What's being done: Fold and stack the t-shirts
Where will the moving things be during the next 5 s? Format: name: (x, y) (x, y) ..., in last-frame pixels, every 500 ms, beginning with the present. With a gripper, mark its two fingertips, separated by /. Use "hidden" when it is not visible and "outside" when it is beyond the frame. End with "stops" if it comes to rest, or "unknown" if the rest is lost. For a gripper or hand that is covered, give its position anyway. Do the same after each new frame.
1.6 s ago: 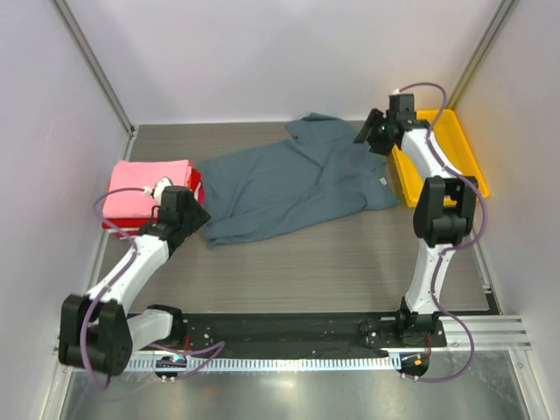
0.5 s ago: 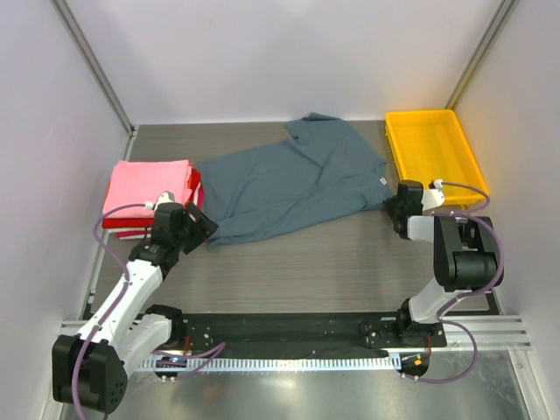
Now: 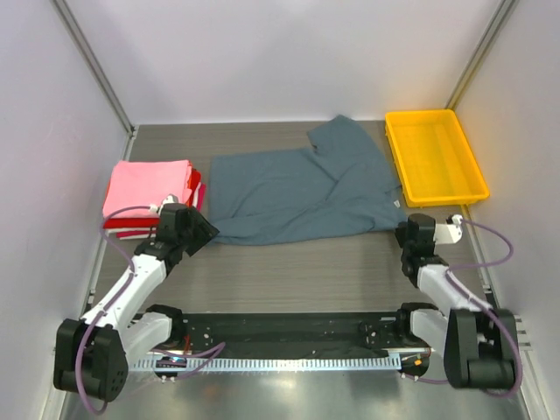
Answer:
blue-grey t-shirt: (309, 188) (311, 191) (312, 192) (312, 192) (312, 192) (312, 187) (310, 196) (309, 211) (312, 198) (312, 169) (315, 190)
robot's left gripper: (205, 241)/(217, 230) (207, 256)/(212, 247) (203, 249)/(204, 239) (209, 244)/(209, 238) (211, 240)/(211, 239) (206, 228)/(206, 228) (195, 206)/(195, 206) (197, 258)/(197, 258) (193, 236)/(193, 236) (171, 148)/(171, 148) (150, 138)/(150, 138)
robot's right gripper: (403, 225)/(403, 225) (406, 238)/(406, 238) (405, 239)/(405, 239) (405, 239)/(405, 239) (405, 238)/(405, 238) (406, 240)/(406, 240) (419, 205)/(419, 205) (412, 248)/(412, 248) (418, 230)/(418, 230) (457, 141)/(457, 141) (484, 125)/(484, 125)

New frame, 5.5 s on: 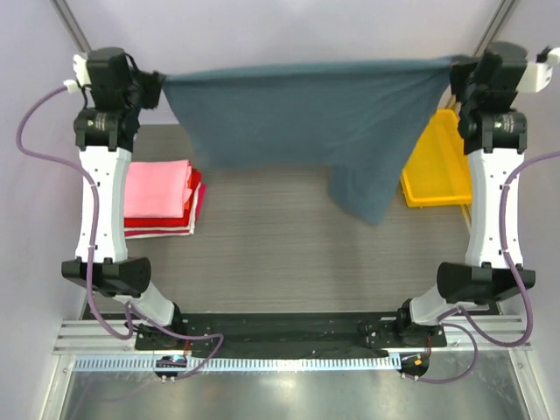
blue-grey t-shirt: (315, 127) (311, 115) (311, 149) (311, 181) (309, 197) (308, 204) stops
robot's left gripper: (161, 76)/(161, 75) (181, 115)/(181, 115) (195, 176)/(195, 176) (196, 202)/(196, 202) (198, 232)/(198, 232) (194, 248)/(195, 239) (185, 239)/(193, 223) (254, 191)/(270, 184) (249, 153)/(265, 148) (221, 163)/(235, 156) (214, 156)/(227, 147)
robot's right gripper: (459, 60)/(459, 60) (430, 105)/(430, 105) (412, 181)/(412, 181) (414, 215)/(414, 215) (408, 243)/(408, 243) (409, 247)/(411, 261) (415, 222)/(421, 232) (379, 198)/(385, 202) (374, 145)/(382, 150) (364, 133)/(374, 139) (360, 127)/(370, 132)

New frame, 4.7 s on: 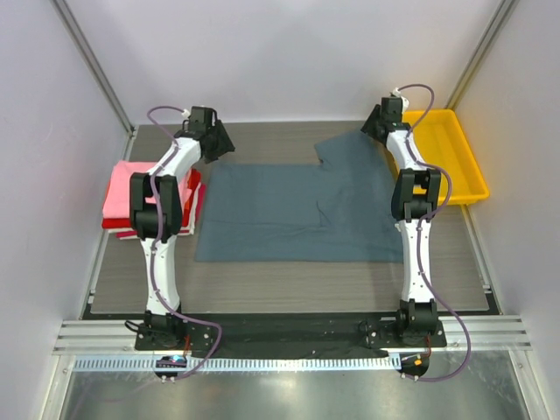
robot's left gripper: (219, 157)/(233, 150) (211, 159)/(224, 151) (209, 158)/(222, 150) (206, 165)/(219, 158) (209, 164)/(218, 160) (218, 166)/(220, 165) (218, 162)/(218, 162) (219, 165)/(219, 165) (218, 157)/(218, 157) (215, 160)/(215, 160) (210, 168)/(210, 168)
robot's right gripper: (363, 129)/(373, 135) (359, 127)/(367, 132) (352, 130)/(356, 132) (361, 131)/(361, 131) (363, 131)/(363, 131) (366, 132)/(366, 132) (369, 126)/(369, 126) (373, 118)/(373, 118) (379, 127)/(379, 127) (381, 143)/(381, 143) (393, 159)/(393, 159)

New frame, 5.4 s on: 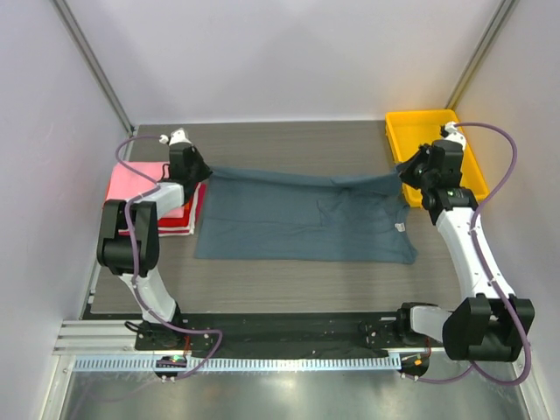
blue-grey t-shirt: (304, 216) (304, 219) (304, 222) (304, 223) (304, 225) stops
robot's left gripper: (207, 167)/(207, 167) (206, 172)/(206, 172) (206, 177)/(206, 177) (208, 178)/(208, 178) (204, 195)/(204, 195) (202, 203)/(202, 203) (203, 211)/(208, 208) (243, 188)/(249, 186) (294, 194)/(299, 194) (318, 199)/(321, 198) (317, 208)/(321, 208)
robot's right gripper: (401, 167)/(401, 167) (405, 182)/(405, 182) (404, 197)/(404, 197) (402, 202)/(402, 202) (402, 207)/(402, 207) (402, 218)/(402, 218) (400, 221)/(410, 230) (372, 218)/(381, 225) (359, 211)/(369, 217) (356, 212)/(363, 215) (356, 215)/(356, 215)

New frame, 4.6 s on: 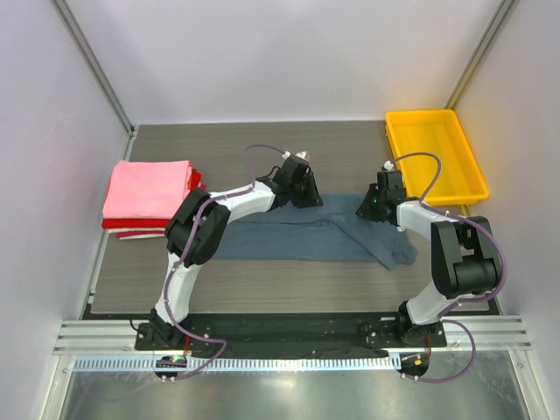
robot's left gripper: (318, 204)/(322, 203) (317, 208)/(321, 208) (318, 208)/(321, 207) (318, 207)/(321, 206) (326, 224)/(334, 223) (328, 245)/(337, 245) (325, 248)/(334, 248) (328, 249)/(331, 249) stops
robot's right gripper: (358, 212)/(361, 213) (354, 218)/(354, 218) (339, 239)/(340, 240) (348, 234)/(355, 237) (381, 253)/(390, 261) (383, 265)/(391, 274) (381, 269)/(389, 277) (384, 273)/(384, 273) (386, 257)/(386, 257) (390, 247)/(390, 247) (393, 242)/(393, 242)

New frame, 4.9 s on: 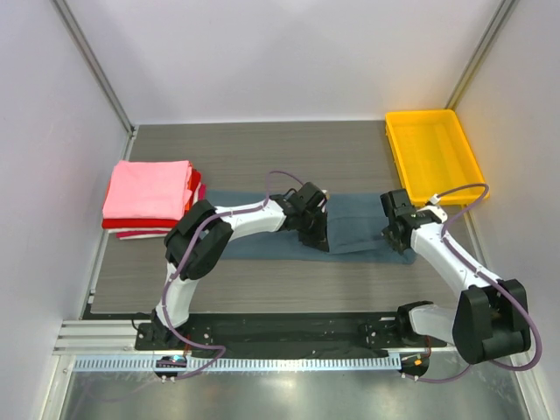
robot's left gripper: (326, 249)/(328, 249) (321, 248)/(329, 248) (327, 249)/(331, 249) (330, 253)/(332, 253) (331, 254)/(331, 254) (326, 248)/(326, 248) (326, 245)/(328, 244) (320, 238)/(333, 234) (321, 240)/(335, 242) (324, 248)/(335, 249) (327, 249)/(337, 250)
robot's right gripper: (393, 243)/(393, 243) (390, 240)/(390, 241) (388, 239)/(388, 240) (388, 239)/(388, 239) (388, 245)/(388, 245) (390, 252)/(390, 252) (392, 238)/(393, 239) (388, 221)/(394, 229) (379, 236)/(385, 242) (384, 245)/(394, 253) (390, 251)/(398, 258)

